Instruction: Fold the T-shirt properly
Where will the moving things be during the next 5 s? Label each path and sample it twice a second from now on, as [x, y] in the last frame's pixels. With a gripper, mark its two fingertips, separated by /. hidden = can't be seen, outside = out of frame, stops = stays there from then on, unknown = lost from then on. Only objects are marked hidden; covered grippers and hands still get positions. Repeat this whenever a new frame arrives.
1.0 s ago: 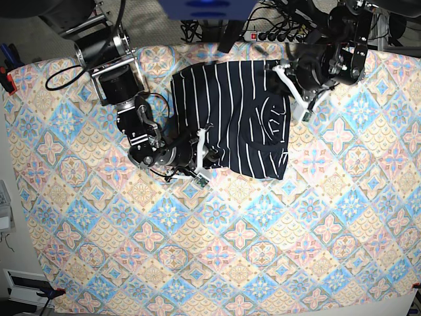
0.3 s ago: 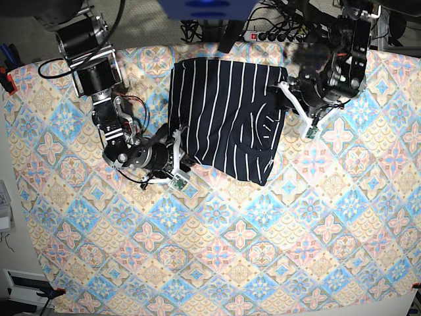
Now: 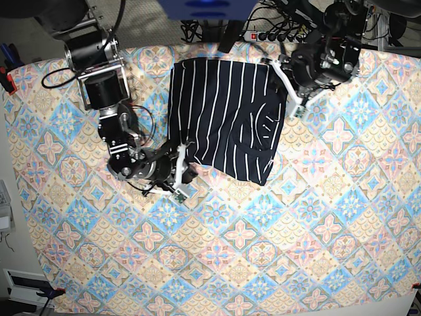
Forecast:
navy striped T-shirt: [226, 117] [225, 120] [224, 124] [222, 125] [222, 125] [222, 125] [174, 155] [143, 174] [143, 174] [143, 174] [139, 174]
robot's left gripper: [283, 81]/[272, 77] [285, 90]/[276, 87] [280, 145]/[270, 142] [289, 172]/[279, 169] [340, 124]/[329, 125] [334, 113]/[324, 115] [334, 115]/[324, 117] [333, 114]/[323, 116] [334, 114]/[324, 115] [333, 113]/[323, 115] [333, 110]/[324, 112]
robot's right gripper: [188, 166]/[184, 170] [180, 143]/[176, 147] [165, 120]/[161, 125] [168, 128]/[164, 134] [231, 105]/[229, 112] [241, 104]/[240, 107] [195, 141]/[193, 143] [161, 173]/[159, 175] [196, 158]/[194, 160] [193, 171]/[191, 172] [160, 185]/[159, 186]

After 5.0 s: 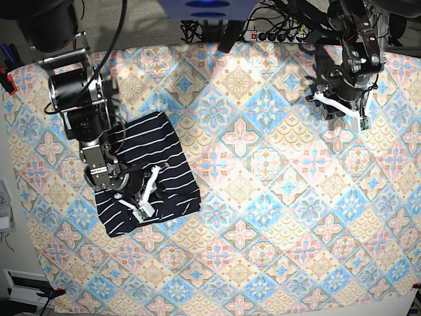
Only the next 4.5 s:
navy striped T-shirt: [139, 174] [133, 176] [118, 175] stops
robot's left gripper: [333, 110]/[324, 112] [334, 110]/[324, 112] [333, 107]/[323, 109] [333, 107]/[323, 109] [332, 91]/[322, 93] [329, 55]/[319, 56] [320, 18]/[312, 19] [305, 2]/[297, 3] outside outside
robot's right gripper: [160, 185]/[159, 186] [143, 186]/[141, 187] [124, 185]/[122, 186] [111, 192]/[109, 193] [78, 131]/[75, 132] [71, 63]/[69, 63] [75, 5]/[73, 5] outside outside outside

